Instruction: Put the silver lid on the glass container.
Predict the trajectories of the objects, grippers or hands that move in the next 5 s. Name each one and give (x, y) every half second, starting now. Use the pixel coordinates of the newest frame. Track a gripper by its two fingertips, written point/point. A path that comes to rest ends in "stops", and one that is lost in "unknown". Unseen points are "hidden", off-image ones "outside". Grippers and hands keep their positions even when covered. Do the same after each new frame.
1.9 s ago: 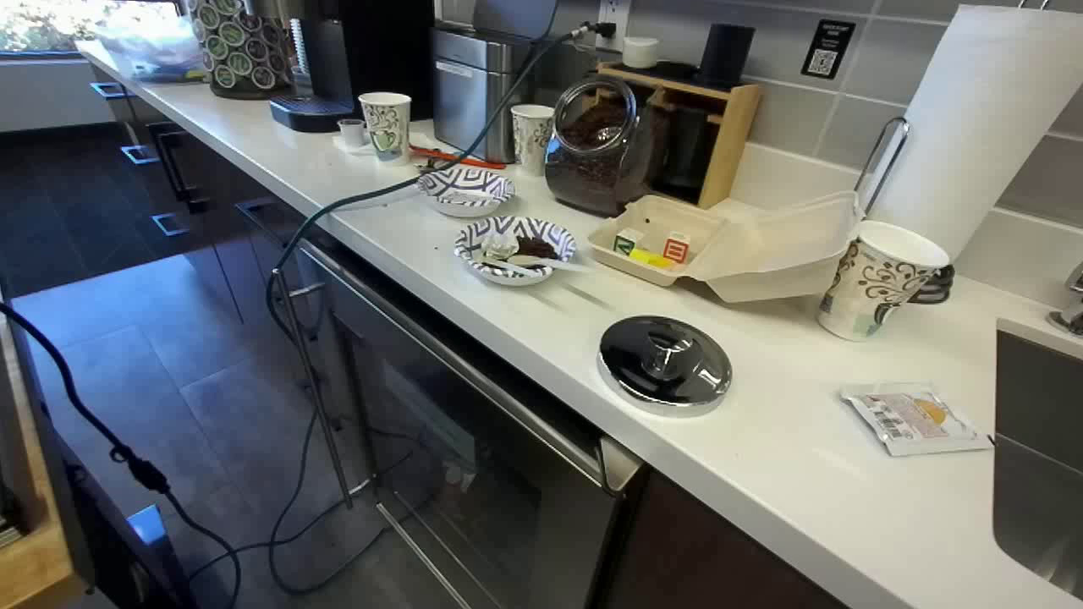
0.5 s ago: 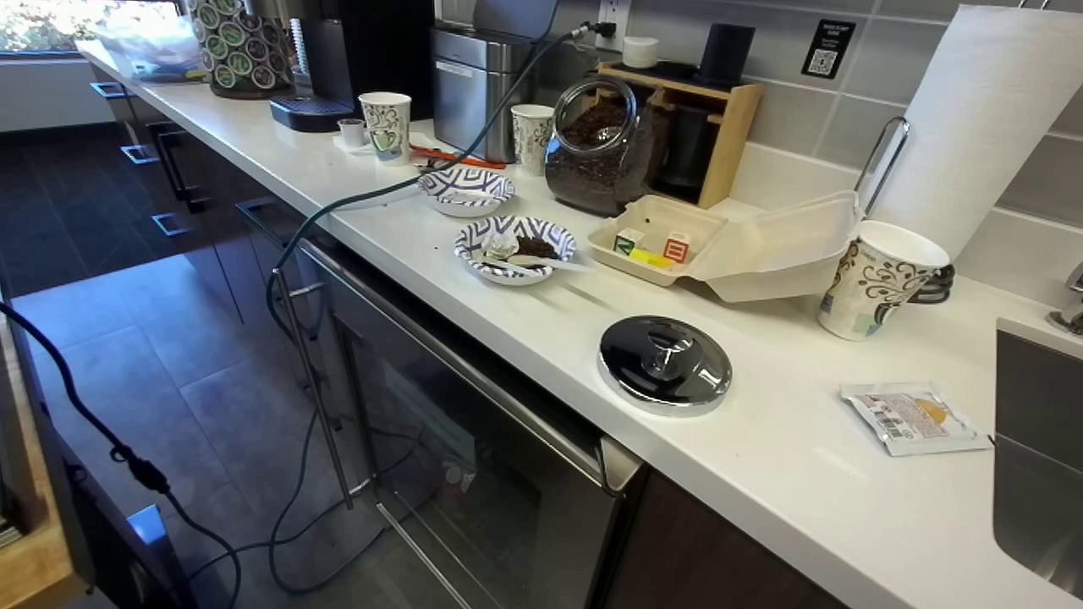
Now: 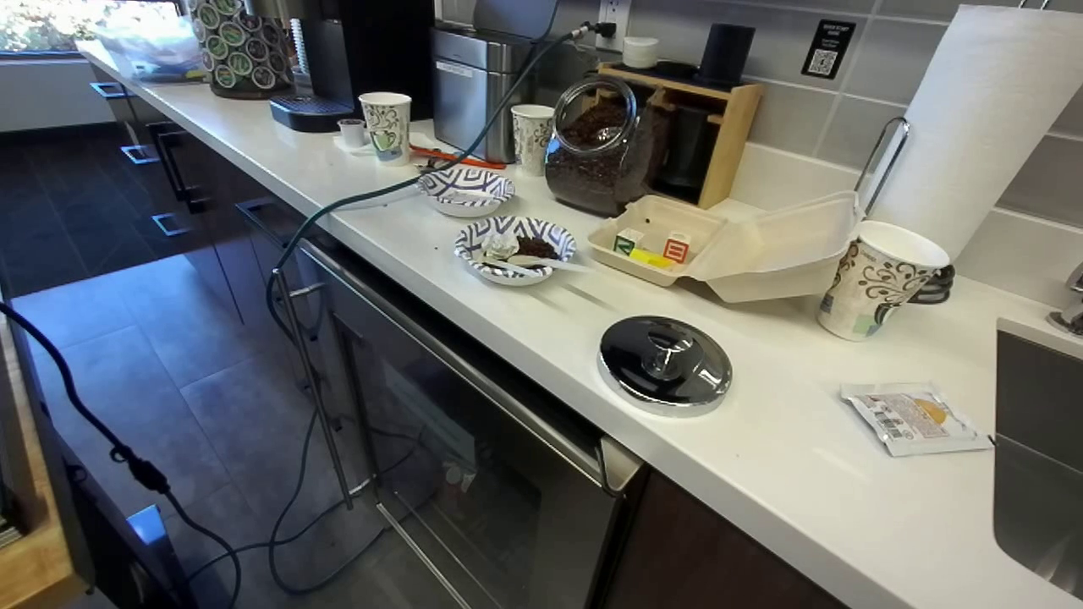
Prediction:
gripper: outside (412, 2)/outside (528, 43)/(500, 43) (557, 80)/(537, 65) (634, 230)/(596, 189) (664, 229)/(612, 190) (726, 293)/(626, 243) (670, 314)/(582, 257) (676, 316)/(601, 272) (696, 335)/(624, 290) (705, 362)/(634, 311)

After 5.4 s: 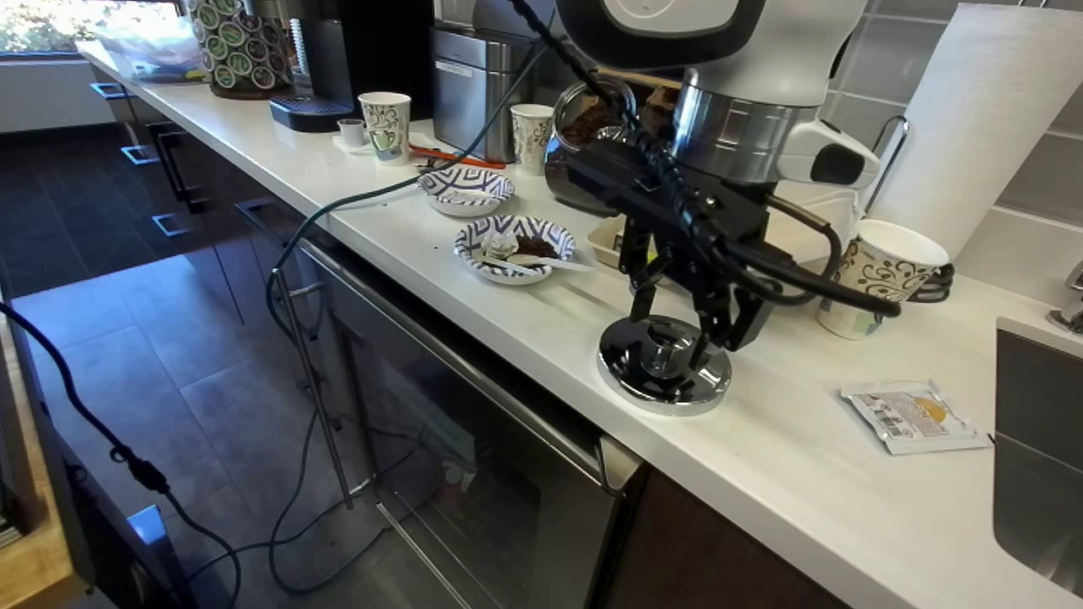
silver lid: (665, 362) (669, 362) (702, 335) (639, 244) (575, 153) (538, 120) (511, 83) (514, 37) (527, 50) (543, 64) (569, 79)
gripper: (698, 368)/(640, 324) (683, 364)/(650, 338) (723, 333)/(682, 307) (718, 218)/(668, 196) (601, 144)/(556, 128) (529, 120)/(484, 106) (527, 76)/(485, 66) (526, 24)/(489, 23) (530, 44)/(496, 47) (560, 60)/(528, 57) (605, 84)/(575, 79)

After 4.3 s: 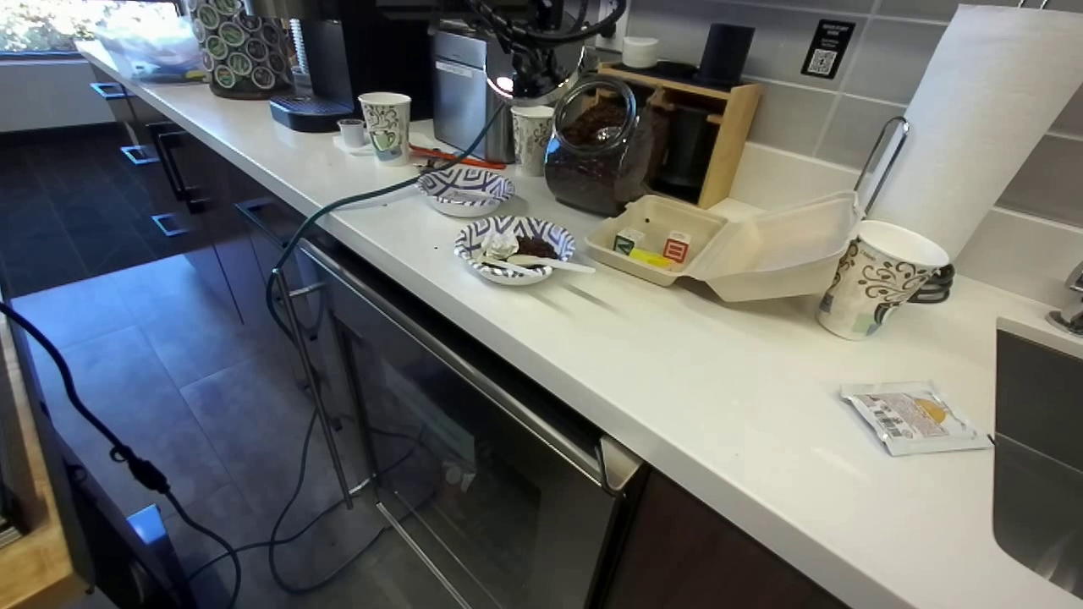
silver lid: (535, 59) (560, 74) (586, 89) (605, 103) (601, 108) (591, 110) stops
gripper: (543, 50)/(510, 50) (594, 78)/(564, 73) (618, 99)/(588, 94) (619, 101)/(589, 96) (612, 106)/(582, 100) (600, 106)/(572, 98) (597, 103)/(569, 98) (596, 112)/(569, 108) (597, 108)/(570, 105) (594, 106)/(566, 104) (602, 102)/(548, 98)

